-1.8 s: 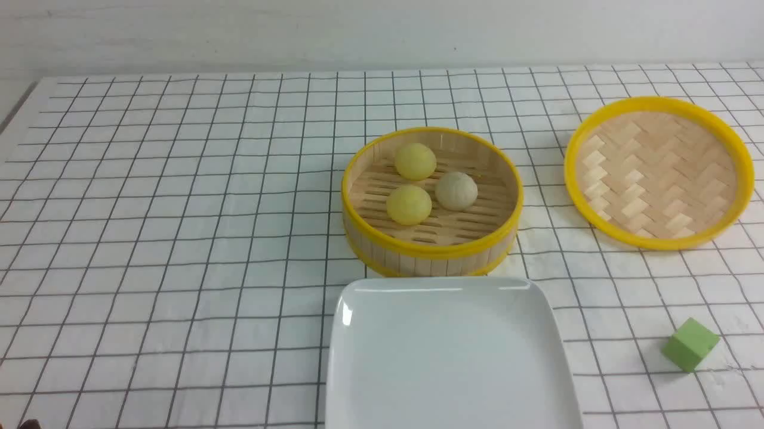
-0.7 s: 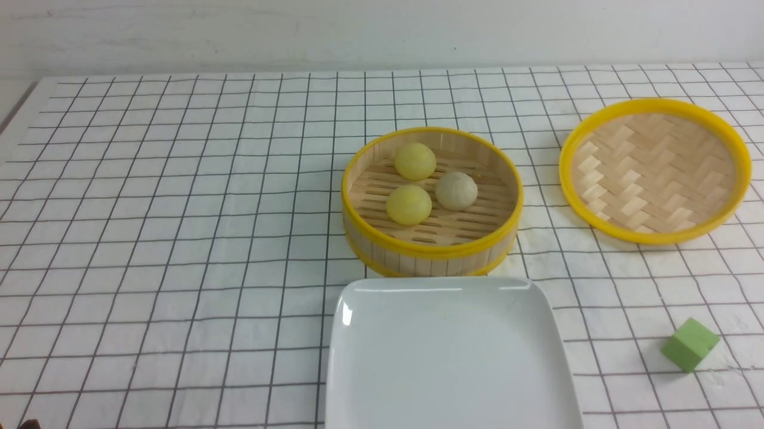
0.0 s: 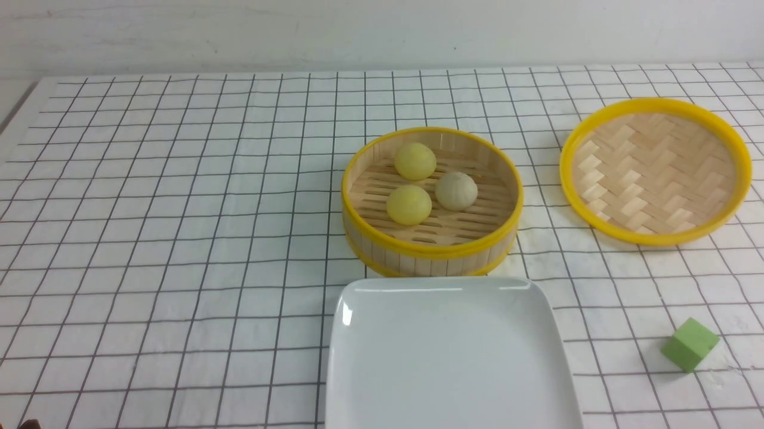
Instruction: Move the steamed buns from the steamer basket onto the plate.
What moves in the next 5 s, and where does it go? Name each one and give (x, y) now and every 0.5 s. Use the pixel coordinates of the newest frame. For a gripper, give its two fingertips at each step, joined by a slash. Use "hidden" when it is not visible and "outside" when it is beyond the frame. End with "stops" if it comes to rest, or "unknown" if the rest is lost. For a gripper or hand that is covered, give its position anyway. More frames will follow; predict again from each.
robot's left gripper: outside outside outside (0, 418)/(34, 412) outside outside outside outside outside (18, 260)/(62, 248) (13, 226)/(53, 215)
robot's right gripper: outside outside outside outside outside outside outside outside (706, 159)/(720, 153) (594, 127)/(602, 119) (484, 148)/(493, 136)

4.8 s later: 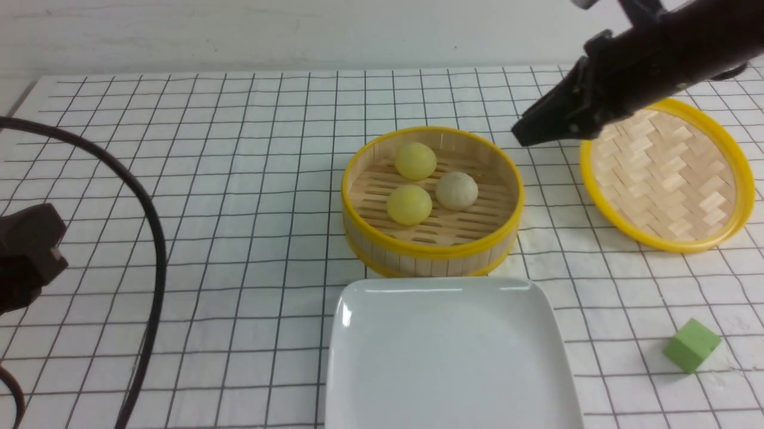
white bun: (456, 191) (458, 191) (459, 191) (460, 191) (455, 192) (456, 192) (462, 167) (470, 103) (475, 108) (488, 199) (502, 290)
robot's left gripper: (13, 226)/(53, 215) (13, 226)/(53, 215) (15, 227)/(55, 218) (15, 227)/(55, 218) (13, 227)/(54, 218) (12, 226)/(53, 218) (10, 225)/(52, 218) (8, 220)/(50, 213) (6, 206)/(48, 199) stops
robot's right gripper: (517, 138)/(526, 126) (483, 168)/(492, 157) (446, 186)/(454, 175) (452, 198)/(460, 186) (452, 170)/(461, 157) (450, 183)/(459, 171) (455, 182)/(456, 181) (481, 48)/(482, 48) (501, 152)/(502, 151) (502, 302)/(503, 301) (503, 313)/(505, 310)

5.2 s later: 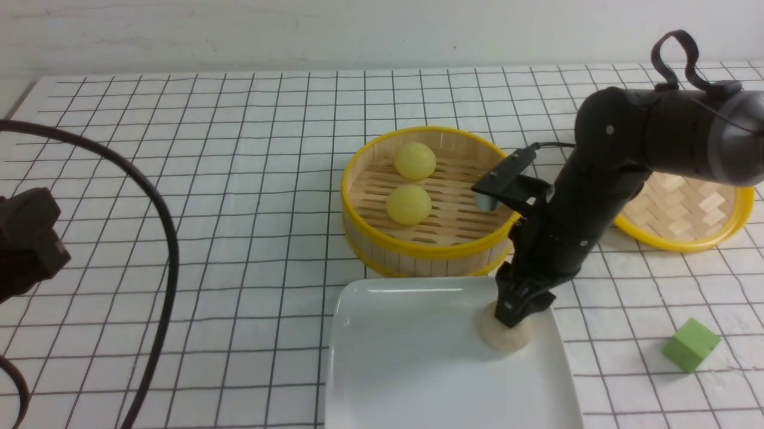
robot's left gripper: (6, 206)/(48, 199) (33, 162)/(71, 154) (107, 124)/(141, 117) (289, 147)/(315, 147) (310, 106)/(336, 106) (410, 132)/(436, 136) (399, 153)/(424, 152) (178, 114)/(206, 122) (246, 231)/(263, 241) (296, 49)/(320, 57) (333, 109)/(358, 115)
robot's right gripper: (500, 321)/(518, 299) (488, 275)/(516, 246) (532, 150)/(567, 118) (629, 100)/(673, 64) (673, 197)/(716, 158) stops

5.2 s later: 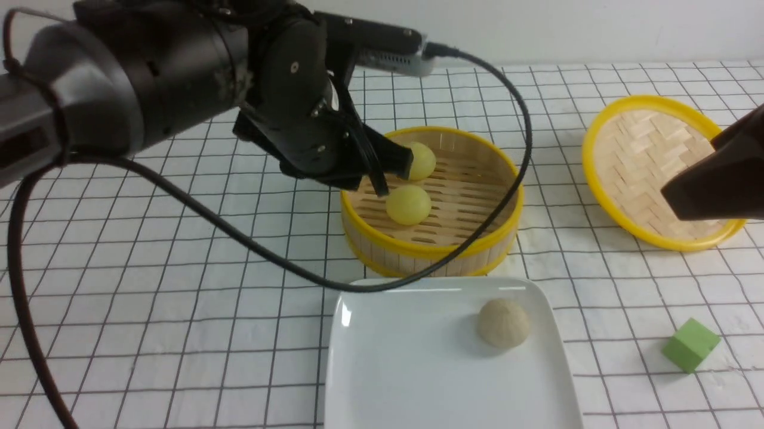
yellow bun: (408, 205) (408, 205) (408, 205) (408, 205) (408, 207) (405, 208) (394, 189) (371, 151) (412, 283) (453, 317) (435, 316)
robot's left gripper: (334, 172)/(357, 178) (372, 143)/(396, 152) (370, 116)/(390, 127) (385, 169)/(404, 178) (404, 179)/(422, 186) (408, 189)/(421, 195) (397, 175)/(399, 176) (372, 110)/(375, 111) (411, 267)/(414, 268) (457, 303)/(459, 304) (428, 306)/(430, 307)
robot's right gripper: (674, 199)/(716, 159) (672, 204)/(714, 164) (665, 236)/(705, 196) (669, 235)/(709, 194) (669, 235)/(709, 194) (669, 235)/(709, 194) (669, 235)/(709, 194) (668, 235)/(708, 194) (660, 239)/(698, 197) (650, 241)/(685, 201) (651, 242)/(686, 200)

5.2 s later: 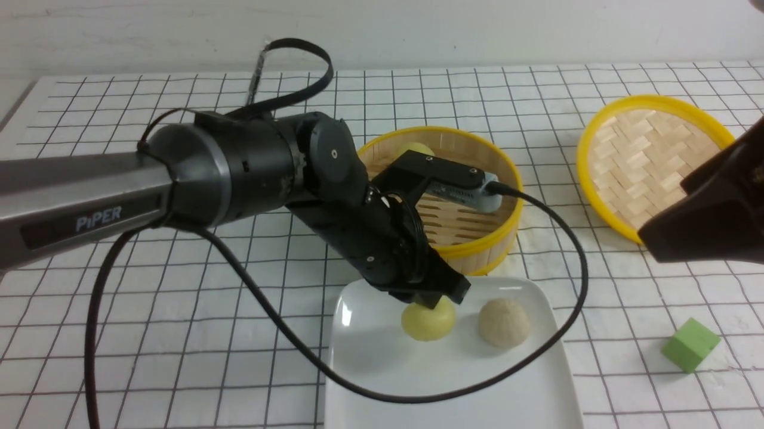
yellow bun: (429, 316) (430, 332) (431, 342) stops
yellow bun: (414, 161) (414, 161) (414, 161) (414, 161) (414, 161) (414, 161) (414, 161) (414, 161) (414, 161) (413, 163) (396, 130)
robot's left gripper: (431, 296)/(433, 297) (429, 304)/(438, 308) (449, 228)/(491, 245) (397, 91)/(439, 118) (397, 123)/(428, 142) (394, 85)/(421, 96) (410, 116)/(438, 124) (407, 143)/(434, 151) (397, 134)/(423, 140) (403, 150)/(426, 156) (410, 141)/(412, 141)
robot's right gripper: (651, 242)/(686, 200) (665, 238)/(702, 195) outside outside outside outside outside stops

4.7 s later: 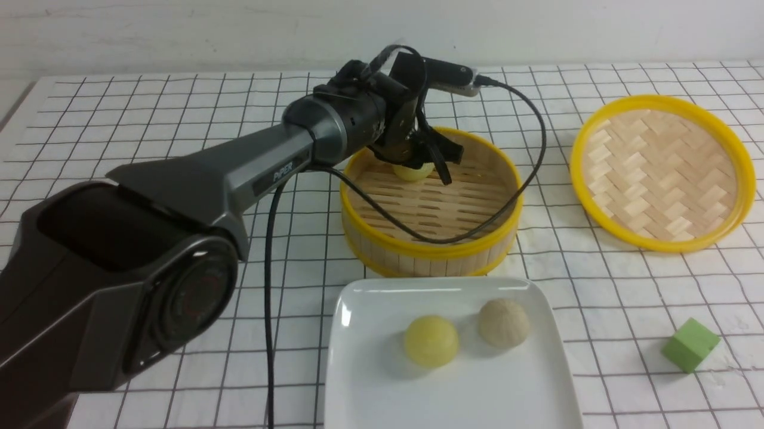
yellow bun: (413, 163) (385, 107) (377, 133) (398, 283) (352, 325) (373, 331) (364, 333) (363, 338) (363, 346) stops
robot's left gripper: (408, 151)/(417, 153) (400, 85)/(403, 86) (392, 113)/(395, 114) (389, 261)/(392, 262) (354, 315)/(357, 316) (378, 319)/(381, 320) (361, 309)/(363, 311) (350, 293)/(385, 309) (311, 64)/(360, 86) outside outside

